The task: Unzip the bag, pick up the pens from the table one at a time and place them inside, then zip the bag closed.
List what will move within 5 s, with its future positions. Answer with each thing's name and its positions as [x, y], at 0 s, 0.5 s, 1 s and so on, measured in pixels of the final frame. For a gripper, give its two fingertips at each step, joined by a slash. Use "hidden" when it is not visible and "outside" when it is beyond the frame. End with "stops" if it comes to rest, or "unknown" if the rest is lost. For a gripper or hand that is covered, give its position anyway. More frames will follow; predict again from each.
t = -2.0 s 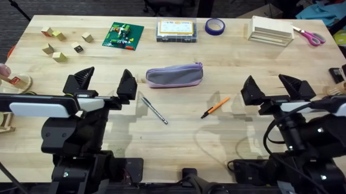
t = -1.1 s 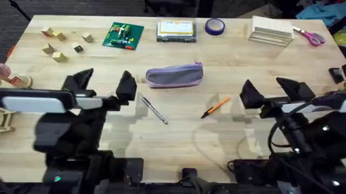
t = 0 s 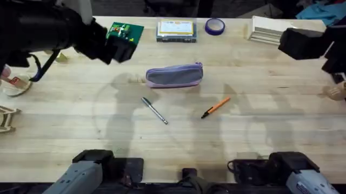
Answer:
robot's left gripper: [97, 18]/[129, 39] [102, 16]/[125, 49] [115, 38]/[129, 72] [129, 47]/[136, 74] [136, 56]/[141, 77] [148, 58]/[152, 77] [154, 62]/[155, 73] [155, 68]/[155, 68] stops
robot's right gripper: [288, 30]/[331, 28] [287, 32]/[332, 27] [287, 33]/[332, 26] [288, 30]/[334, 24] [289, 29]/[335, 22] [289, 29]/[335, 22] [290, 27]/[337, 20] [288, 26]/[333, 20] [242, 38]/[267, 35] [218, 47]/[235, 56] [199, 39]/[215, 50]

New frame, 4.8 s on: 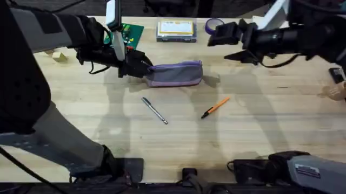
robot's right gripper: [211, 42]/[227, 54] [192, 46]/[208, 56] [189, 53]/[204, 59] [194, 58]/[201, 60] [198, 59]/[198, 59] [199, 56]/[199, 56] [198, 52]/[198, 52] [181, 50]/[181, 50] [154, 55]/[154, 55] [142, 58]/[142, 58] [141, 53]/[163, 49]

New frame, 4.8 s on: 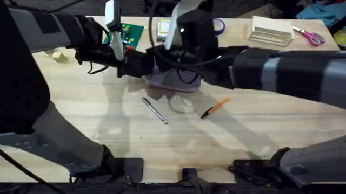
robot's left gripper: [154, 68]/[154, 68] [153, 63]/[155, 72] [153, 58]/[155, 77] [136, 47]/[142, 69] stops
robot's right gripper: [134, 57]/[155, 51] [151, 55]/[173, 47] [160, 67]/[182, 56] [173, 65]/[185, 49] [181, 56]/[181, 56] [179, 66]/[179, 66] [175, 71]/[175, 71] [171, 81]/[175, 68] [170, 85]/[178, 63] [178, 64]/[196, 39] [222, 47]/[256, 44]

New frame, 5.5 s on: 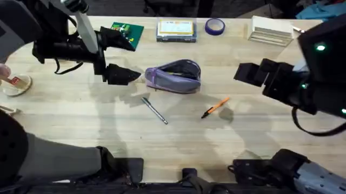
orange pen with black tip: [216, 108] [216, 108] [216, 108] [216, 108] [216, 108] [216, 107] [212, 94] [207, 73] [201, 57] [191, 63] [182, 69]
robot's right gripper: [245, 75]/[278, 87] [234, 75]/[261, 93] [222, 83]/[246, 99] [216, 86]/[238, 101] [214, 93]/[235, 107] [223, 100]/[224, 100] [232, 96]/[232, 96] [237, 61]/[237, 61] [201, 37]/[201, 37] [186, 47]/[186, 47] [175, 64]/[176, 64]

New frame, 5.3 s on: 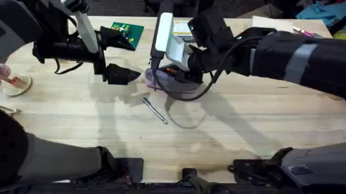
robot's left gripper: [135, 48]/[141, 70] [135, 48]/[141, 70] [135, 48]/[141, 70] [135, 48]/[141, 70] [134, 47]/[141, 69] [131, 52]/[135, 76] [132, 61]/[133, 86] [119, 65]/[120, 89] [119, 67]/[118, 93] stops
robot's right gripper: [175, 72]/[175, 71] [172, 71]/[172, 71] [169, 78]/[169, 69] [169, 85]/[170, 60] [166, 68]/[176, 40] [153, 100]/[166, 71] [148, 101]/[169, 79] [149, 105]/[172, 87] [139, 113]/[163, 98] [140, 116]/[161, 102] [149, 107]/[153, 105]

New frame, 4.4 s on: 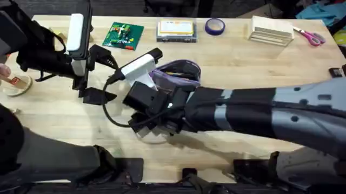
robot's left gripper: [119, 69]/[119, 94] [120, 69]/[119, 94] [120, 69]/[119, 94] [120, 68]/[120, 93] [124, 65]/[125, 90] [137, 64]/[135, 90] stops
robot's right gripper: [141, 117]/[162, 103] [146, 109]/[155, 103] [153, 107]/[153, 107] [152, 100]/[152, 100] [172, 57]/[172, 57] [180, 56]/[180, 56] [180, 70]/[180, 70] [178, 71]/[178, 71] [171, 74]/[171, 73] [173, 84]/[171, 59] [173, 70]/[178, 42]

